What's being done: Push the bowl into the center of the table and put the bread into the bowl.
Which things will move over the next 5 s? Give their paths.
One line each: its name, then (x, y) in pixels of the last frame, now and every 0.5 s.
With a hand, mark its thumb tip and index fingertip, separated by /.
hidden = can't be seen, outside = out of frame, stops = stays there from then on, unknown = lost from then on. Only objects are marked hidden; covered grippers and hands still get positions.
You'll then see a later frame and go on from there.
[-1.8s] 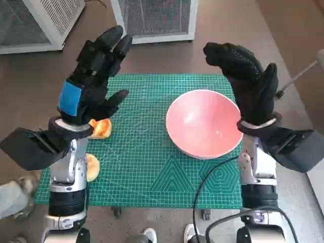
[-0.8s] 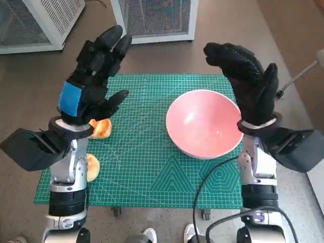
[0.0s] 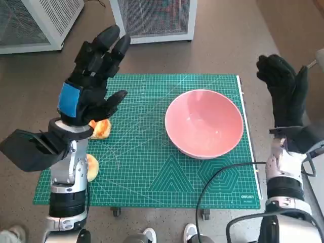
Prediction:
pink bowl: (205, 125) (204, 125) (202, 125) (201, 126) (187, 127) (172, 127) (164, 127) stops
left robot hand: (126, 92)/(129, 35) (125, 93)/(127, 37) (124, 95)/(126, 39) (124, 97)/(125, 41) (120, 100)/(121, 44) (116, 102)/(115, 47) (112, 102)/(111, 47) (110, 102)/(109, 47) (108, 101)/(107, 46) (95, 109)/(95, 49) (80, 135)/(87, 70)
right robot hand: (305, 67)/(271, 56) (290, 75)/(260, 67) (276, 83)/(249, 78) (262, 91)/(238, 89) (250, 86)/(225, 82) (237, 81)/(212, 78) (228, 78)/(203, 76) (237, 62)/(207, 57) (250, 46)/(213, 37) (261, 55)/(199, 42) (271, 62)/(202, 46)

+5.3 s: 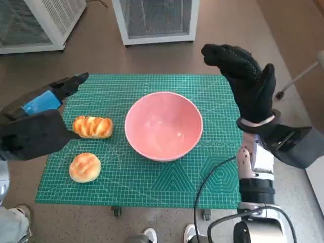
long ridged bread: (92, 128) (92, 128) (92, 128) (92, 128) (92, 128) hidden (92, 125) (90, 121) (94, 110) (104, 93) (125, 97)
left robot hand: (80, 137)/(88, 74) (79, 136)/(90, 82) (82, 137)/(92, 91) (85, 140)/(96, 99) (89, 142)/(100, 106) (91, 141)/(104, 111) (94, 138)/(105, 111) (94, 134)/(103, 110) (98, 122)/(110, 98) (107, 106)/(124, 78) (125, 111)/(146, 85)
right robot hand: (270, 64)/(204, 49) (268, 65)/(202, 49) (267, 66)/(202, 50) (268, 66)/(203, 50) (268, 66)/(204, 50) (269, 67)/(204, 51) (272, 68)/(206, 52) (274, 69)/(207, 52) stops

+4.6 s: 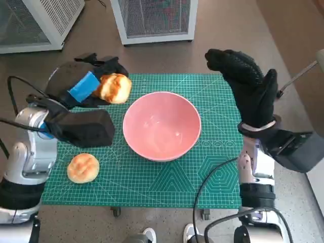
long ridged bread: (106, 90) (130, 99) (149, 108) (152, 110) (155, 114) (160, 127) (162, 135) stops
left robot hand: (109, 103)/(127, 74) (129, 113)/(151, 87) (146, 120)/(170, 98) (147, 122)/(172, 99) (146, 124)/(175, 96) (143, 126)/(174, 86) (119, 131)/(147, 82) (87, 151)/(111, 96) (71, 174)/(96, 117) (70, 185)/(95, 129) (73, 188)/(97, 136)
right robot hand: (273, 70)/(207, 53) (275, 70)/(208, 53) (277, 70)/(210, 53) (278, 70)/(211, 53) (278, 70)/(212, 52) (278, 70)/(212, 52) (279, 72)/(213, 53) (278, 73)/(212, 54) (276, 73)/(210, 55) (274, 72)/(209, 56) (272, 72)/(207, 57)

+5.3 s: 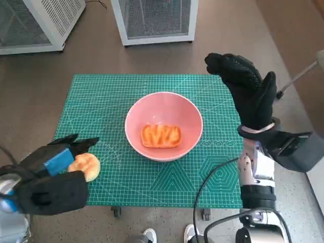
round bread bun: (84, 168) (84, 168) (84, 168) (85, 168) (82, 164) (79, 161) (85, 142) (108, 120) (143, 110) (165, 108) (161, 112)
left robot hand: (76, 189)/(99, 139) (81, 190)/(100, 142) (85, 186)/(99, 147) (89, 182)/(99, 151) (86, 178)/(98, 152) (83, 174)/(97, 152) (81, 155)/(102, 130) (102, 132)/(125, 108) (136, 122)/(162, 100) (158, 121)/(185, 103) (157, 124)/(180, 107)
right robot hand: (272, 72)/(207, 57) (272, 72)/(207, 57) (273, 73)/(208, 57) (274, 73)/(209, 58) (274, 73)/(208, 58) (274, 73)/(208, 58) (273, 73)/(208, 59) (272, 73)/(208, 59) (274, 73)/(209, 58) (277, 73)/(212, 58) (279, 74)/(214, 58)

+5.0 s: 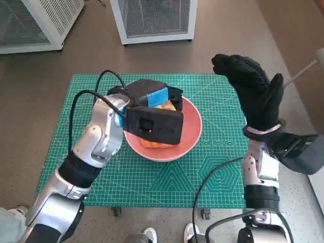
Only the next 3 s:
left robot hand: (157, 124)/(180, 107) (157, 127)/(184, 100) (159, 113)/(183, 70) (147, 102)/(146, 40) (133, 99)/(120, 36) (129, 98)/(120, 38) (125, 99)/(119, 39)
right robot hand: (279, 74)/(214, 58) (279, 75)/(213, 59) (279, 75)/(214, 58) (278, 71)/(211, 54) (275, 66)/(209, 49) (273, 62)/(205, 44) (272, 58)/(204, 39)

